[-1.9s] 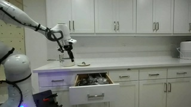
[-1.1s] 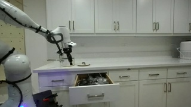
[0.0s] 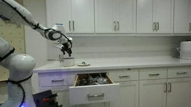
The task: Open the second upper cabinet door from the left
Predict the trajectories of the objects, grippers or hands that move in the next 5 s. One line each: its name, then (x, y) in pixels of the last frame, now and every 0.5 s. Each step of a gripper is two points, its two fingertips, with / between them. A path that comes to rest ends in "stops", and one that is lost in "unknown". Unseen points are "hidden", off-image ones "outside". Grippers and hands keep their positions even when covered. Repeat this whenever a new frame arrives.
gripper: (70, 56)/(65, 54) (69, 50)/(63, 48) (69, 46)/(63, 45) (72, 43)/(66, 42) (72, 39)/(66, 39) (73, 36)/(67, 35) (74, 33)/(68, 33) (74, 32)/(68, 32) (74, 32)/(68, 32) (73, 31)/(67, 31) (73, 28)/(68, 28)

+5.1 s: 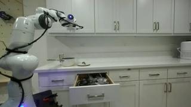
gripper: (74, 28)/(68, 28) (74, 26)/(69, 26) (75, 25)/(70, 26) (76, 25)/(71, 25) (77, 25)/(72, 26) (77, 25)/(72, 26) (77, 25)/(72, 27) (78, 25)/(73, 27) (76, 26)/(74, 26) stops

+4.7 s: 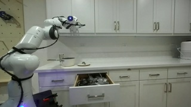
gripper: (76, 26)/(74, 26) (76, 24)/(74, 24) (75, 21)/(73, 21) (75, 24)/(73, 24) (75, 25)/(71, 25) (75, 25)/(70, 25) (76, 26)/(71, 26) (77, 26)/(72, 26) (76, 27)/(74, 27) stops

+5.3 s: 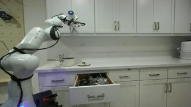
gripper: (75, 27)/(74, 27) (75, 27)/(74, 27) (75, 26)/(74, 26) (75, 25)/(74, 25) (75, 25)/(74, 25) (75, 25)/(74, 25) (76, 24)/(75, 24) (78, 23)/(77, 23) stops

